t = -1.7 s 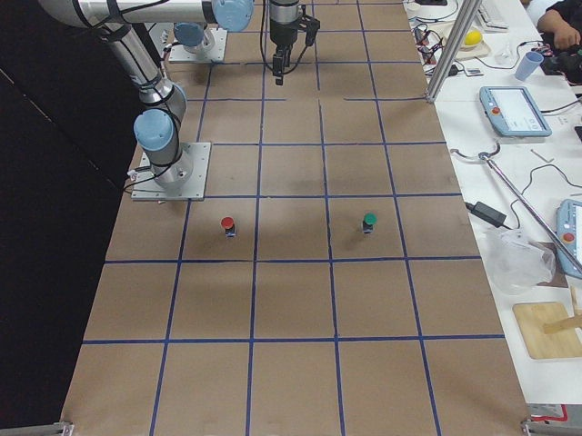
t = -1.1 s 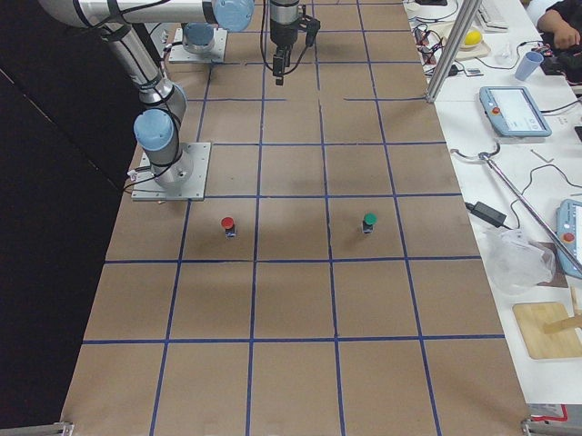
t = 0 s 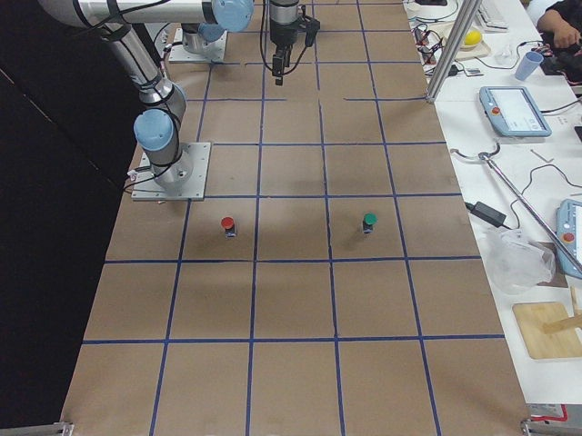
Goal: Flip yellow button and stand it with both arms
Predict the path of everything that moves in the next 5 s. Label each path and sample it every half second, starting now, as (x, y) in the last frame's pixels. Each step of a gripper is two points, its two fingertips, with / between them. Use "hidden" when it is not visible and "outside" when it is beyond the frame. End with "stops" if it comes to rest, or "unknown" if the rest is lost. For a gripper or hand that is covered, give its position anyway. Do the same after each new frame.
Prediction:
black robot gripper: (278, 85)/(278, 79) (278, 85)/(278, 79) (278, 85)/(278, 79) (279, 86)/(279, 79) (280, 86)/(280, 80) (285, 69)/(285, 61) (292, 46)/(292, 38) (298, 27)/(297, 18) (300, 19)/(299, 11) (301, 11)/(301, 5) outside

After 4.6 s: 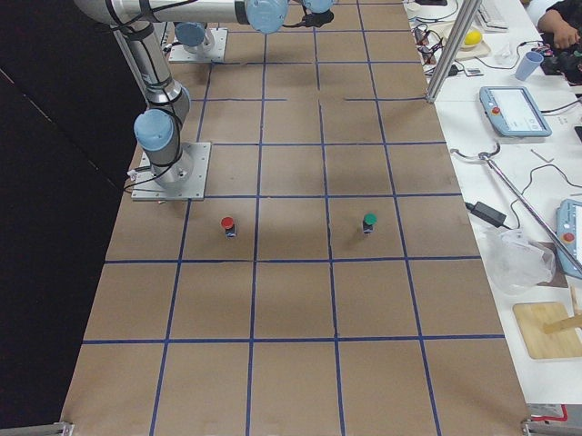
yellow push button: hidden hidden hidden hidden hidden hidden (297, 64) (296, 109) (296, 151) (298, 176) (300, 200)
black robot gripper: (302, 9)/(302, 3) outside outside outside outside outside (301, 65)/(296, 60) (300, 108)/(295, 103) (300, 149)/(295, 144) (303, 174)/(296, 170) (305, 199)/(297, 196)

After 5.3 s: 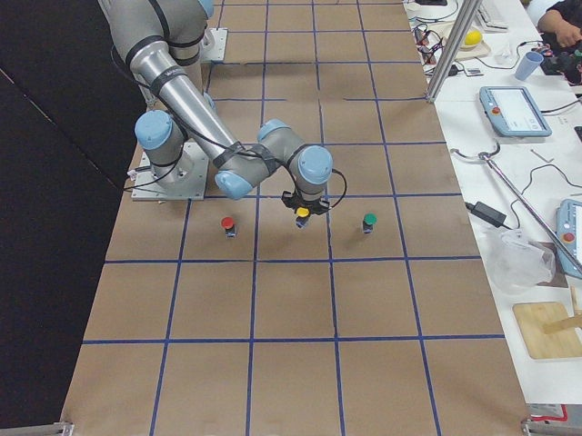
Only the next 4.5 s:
black robot gripper: (306, 215)/(297, 213) (302, 218)/(293, 216) (297, 220)/(289, 218) (300, 218)/(289, 214) (302, 216)/(289, 211) (303, 188)/(293, 182) (303, 153)/(298, 147) (303, 119)/(303, 113) (293, 94)/(293, 88) (286, 77)/(286, 71)

